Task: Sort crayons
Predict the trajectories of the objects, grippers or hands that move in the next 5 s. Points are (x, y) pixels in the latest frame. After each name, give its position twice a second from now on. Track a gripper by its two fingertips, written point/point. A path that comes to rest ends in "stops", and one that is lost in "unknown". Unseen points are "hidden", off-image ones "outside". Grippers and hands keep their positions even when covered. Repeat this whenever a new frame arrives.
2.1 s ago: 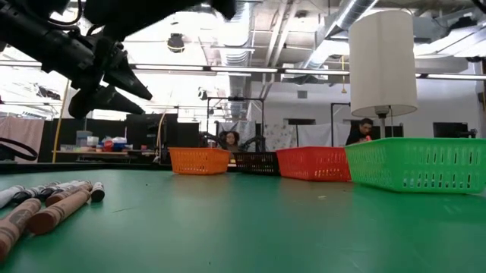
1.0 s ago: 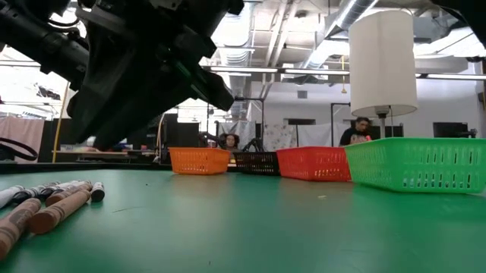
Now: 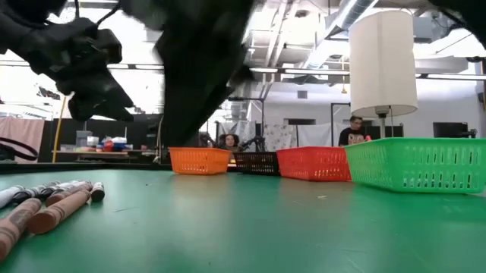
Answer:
brown crayon: (14, 226) (14, 226) (14, 226) (14, 226) (14, 226) (15, 227) (51, 227) (97, 228) (142, 229) (219, 225) (296, 221)
brown crayon: (61, 211) (61, 211) (61, 211) (61, 211) (61, 211) (64, 211) (103, 209) (150, 207) (198, 206) (247, 203) (295, 200)
brown crayon: (69, 195) (69, 195) (69, 195) (69, 195) (69, 195) (73, 194) (101, 194) (134, 193) (167, 193) (201, 191) (235, 190)
black crayon: (98, 192) (98, 192) (98, 192) (98, 192) (98, 192) (105, 192) (128, 190) (155, 188) (181, 187) (209, 185) (236, 183)
black crayon: (61, 191) (61, 191) (61, 191) (61, 191) (61, 191) (64, 190) (89, 190) (119, 189) (149, 189) (179, 188) (210, 186)
black crayon: (36, 193) (36, 193) (36, 193) (36, 193) (36, 193) (38, 193) (55, 185) (77, 177) (99, 168) hidden hidden
black crayon: (5, 197) (5, 197) (5, 197) (5, 197) (5, 197) (5, 198) (26, 196) (53, 192) (80, 189) stops
robot's left gripper: (132, 118)/(134, 105) (120, 100)/(103, 88) (35, 117)/outside (35, 168)/outside (23, 183)/outside (23, 187)/outside (14, 194)/outside (32, 189)/(31, 190) (70, 172)/(70, 172) (159, 42)/(159, 42) outside
robot's right gripper: (170, 143)/(179, 143) outside outside outside outside outside outside outside outside outside outside

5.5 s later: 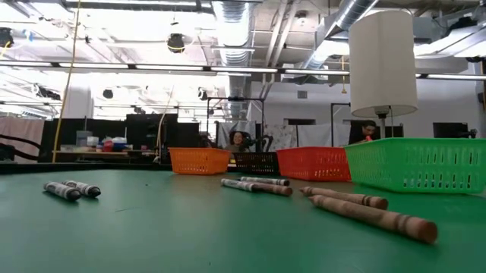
brown crayon: (373, 218) (399, 217) (408, 217) (408, 217) (408, 217) (408, 217) (408, 217) (408, 217) (406, 217) (399, 217) (399, 217)
brown crayon: (269, 188) (278, 188) (282, 188) (282, 188) (282, 188) (282, 188) (282, 188) (282, 188) (283, 187) (288, 180) (294, 180)
black crayon: (264, 181) (275, 181) (285, 180) (292, 179) (298, 179) (301, 179) (301, 179) (301, 179) (301, 179) (301, 179) hidden
black crayon: (240, 185) (252, 185) stops
black crayon: hidden hidden hidden hidden (252, 170) (251, 190) (251, 190) (251, 190) (251, 189) (249, 187) (238, 192)
robot's left gripper: outside outside outside outside outside (197, 5)/(197, 5) (191, 73)/(189, 67) (229, 171)/(226, 176) (211, 202)/(210, 202) (218, 185)/(218, 185) (236, 49)/(236, 49)
robot's right gripper: outside outside outside outside outside/(258, 8) outside/(254, 8) outside outside outside outside outside

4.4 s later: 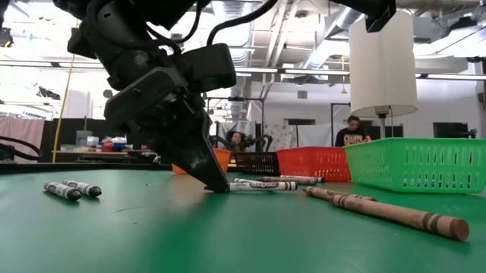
brown crayon: (399, 217) (399, 217) (399, 217) (399, 217) (399, 217) (399, 217) (400, 217) (406, 220) (411, 221) stops
brown crayon: (286, 180) (293, 180) (300, 179) (300, 179) (300, 179) (300, 179) (299, 179) (295, 181) (295, 185) (298, 188) (299, 189)
black crayon: (301, 179) hidden hidden hidden hidden hidden hidden (299, 180) (306, 184) (312, 186) (309, 186)
black crayon: (254, 185) (254, 185) (254, 185) (254, 185) (254, 185) (254, 185) (254, 185) (254, 186) (244, 186) (234, 186) (232, 186)
black crayon: (251, 187) (240, 191) (229, 195) (223, 195) (216, 195) stops
robot's left gripper: (218, 193)/(218, 193) (235, 74)/(235, 74) (245, 8)/(245, 8) (242, 89)/(243, 88) (245, 113)/(245, 113) (277, 128)/(276, 129) (286, 176)/(285, 178) (270, 187)/(266, 186) (256, 176)/(252, 171) (304, 157)/(303, 155) (319, 154)/(321, 157)

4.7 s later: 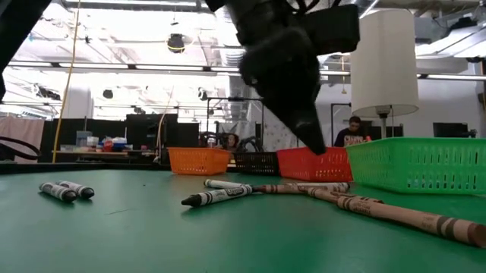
black crayon: (314, 187) (306, 186) (299, 185) hidden hidden hidden hidden hidden hidden hidden hidden
robot's left gripper: (322, 150)/(322, 151) (306, 176)/(308, 178) (283, 201)/(284, 204) (293, 172)/(293, 172) (292, 65)/(292, 65) outside outside outside outside outside outside

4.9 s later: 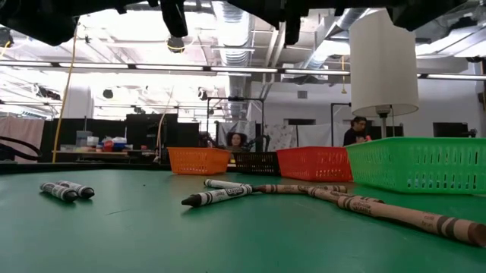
black crayon: hidden hidden hidden hidden hidden (235, 97) (217, 120) hidden hidden hidden hidden
black crayon: (58, 192) (58, 192) (58, 192) (58, 192) (58, 192) (58, 192) (58, 192) (58, 192) (58, 192) (62, 192) (69, 191)
robot's left gripper: outside outside outside outside (229, 0)/outside (192, 26)/(196, 8) (185, 33)/(189, 17) (179, 33)/(181, 17) (174, 30)/(176, 15) (133, 75)/(116, 59) (94, 113)/(52, 104)
robot's right gripper: outside outside outside outside outside (226, 66)/(226, 66) (203, 114)/(203, 114) (207, 141)/(207, 141) (208, 145)/(215, 146) (238, 49)/(244, 52) outside

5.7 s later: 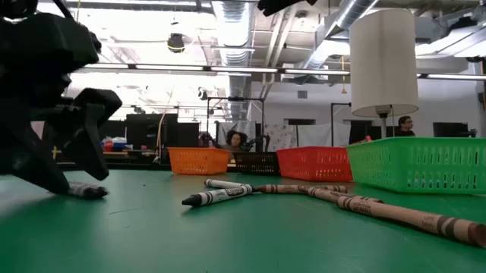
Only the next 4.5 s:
brown crayon: (413, 221) (413, 221) (410, 220) (406, 219) (402, 218) stops
black crayon: (87, 189) (159, 183) (177, 181) (182, 181) (187, 181) stops
black crayon: (77, 191) (126, 185) (138, 176) (141, 166) (144, 156) hidden hidden hidden hidden hidden
robot's left gripper: (101, 175)/(64, 185) (127, 169)/(104, 180) (143, 188)/(124, 197) (135, 198)/(131, 200) (153, 176)/(153, 177) outside outside outside outside outside
robot's right gripper: (260, 7)/(264, 12) (260, 5)/(265, 10) (260, 0)/(264, 6) outside outside outside outside outside outside outside

